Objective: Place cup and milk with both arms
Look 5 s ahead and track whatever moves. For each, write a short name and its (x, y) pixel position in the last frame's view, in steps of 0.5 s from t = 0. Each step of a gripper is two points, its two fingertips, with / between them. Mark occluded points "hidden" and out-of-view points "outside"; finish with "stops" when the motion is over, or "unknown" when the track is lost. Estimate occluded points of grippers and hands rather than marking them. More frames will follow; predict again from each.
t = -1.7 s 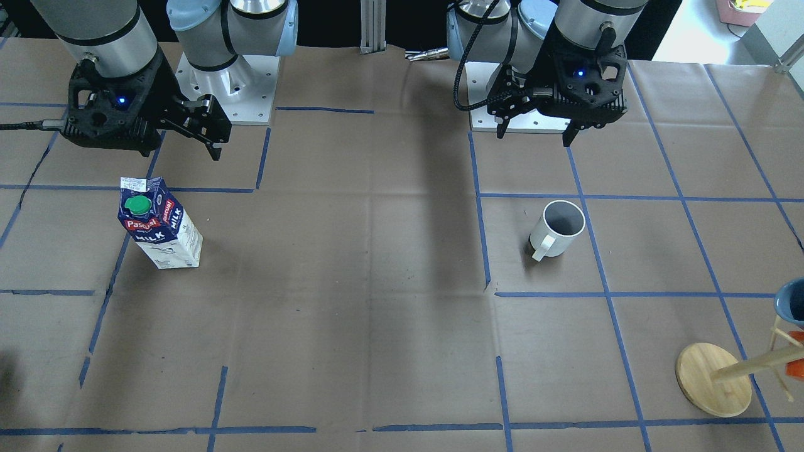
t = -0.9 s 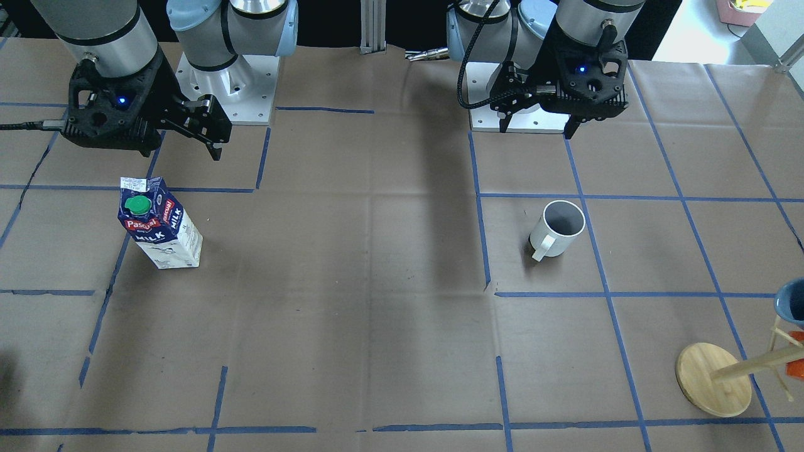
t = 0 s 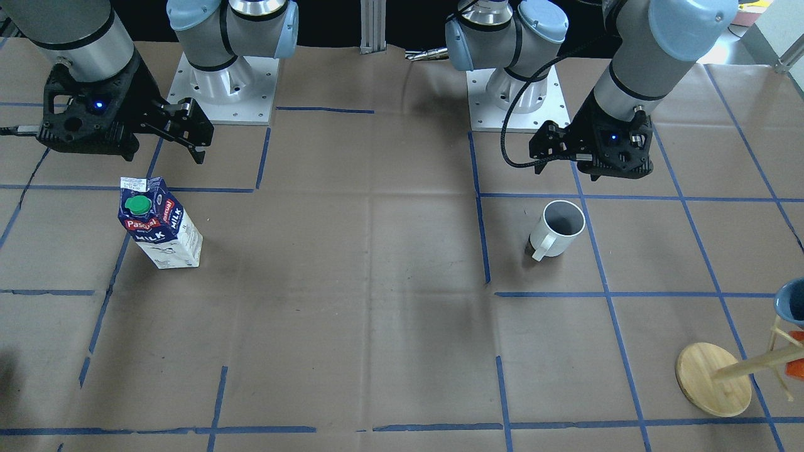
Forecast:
white mug: (557, 229) (557, 229) (557, 229) (557, 229) (557, 229) (556, 244) (521, 278) (459, 326) (424, 351) (400, 367) (399, 368)
robot's left gripper: (591, 176)/(540, 170) (614, 198)/(567, 192) (612, 222)/(568, 214) (604, 230)/(562, 221) (589, 233)/(565, 228) (579, 236)/(578, 236) (559, 263)/(558, 263) (484, 323)/(482, 323) (433, 361)/(432, 361) (426, 367)/(425, 367) (424, 365)/(422, 365)

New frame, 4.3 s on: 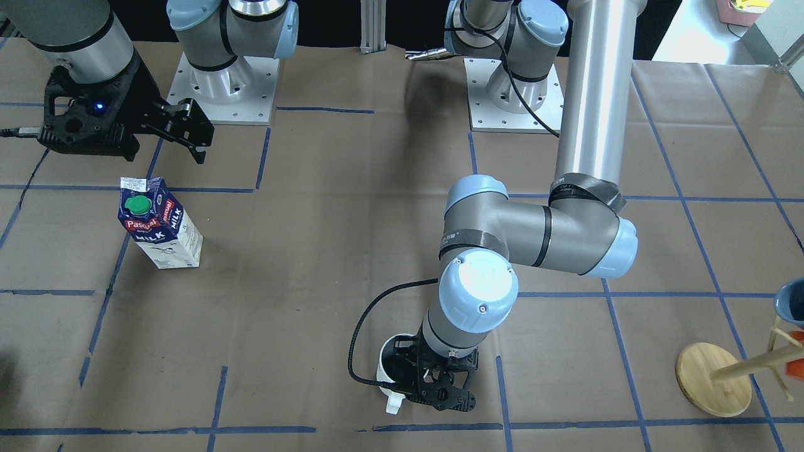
robot's left gripper: (428, 366)/(426, 366) (425, 366)/(423, 366) (424, 362)/(421, 362) (443, 350)/(408, 346) (518, 286)/(462, 277) (570, 180)/(514, 174) (569, 103)/(515, 97) (557, 84)/(508, 79) (568, 88)/(519, 85) (561, 102)/(507, 95) (551, 109)/(497, 100)
robot's right gripper: (200, 159)/(136, 156) (200, 160)/(136, 157) (200, 160)/(136, 157) (201, 159)/(136, 157) (191, 160)/(127, 158) (146, 162)/(83, 166) (141, 181)/(82, 186) (154, 188)/(98, 195) (166, 201)/(113, 206) (169, 207)/(119, 210) (163, 214)/(127, 216)

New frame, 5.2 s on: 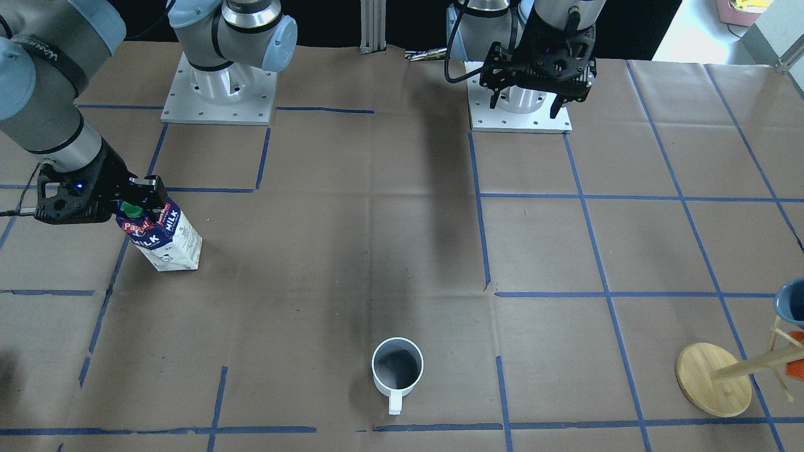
blue and white milk carton: (160, 229) (165, 246) (171, 263) (215, 298) (314, 357) (332, 360) (339, 360) stops
robot's right gripper: (158, 216)/(131, 217) (136, 216)/(107, 217) (132, 226)/(100, 227) (222, 287)/(188, 285) (325, 345)/(293, 342) (355, 363)/(324, 362) (357, 360)/(326, 359) (365, 359)/(305, 356) (322, 315)/(253, 317) (237, 220)/(165, 222) (213, 167)/(147, 165)

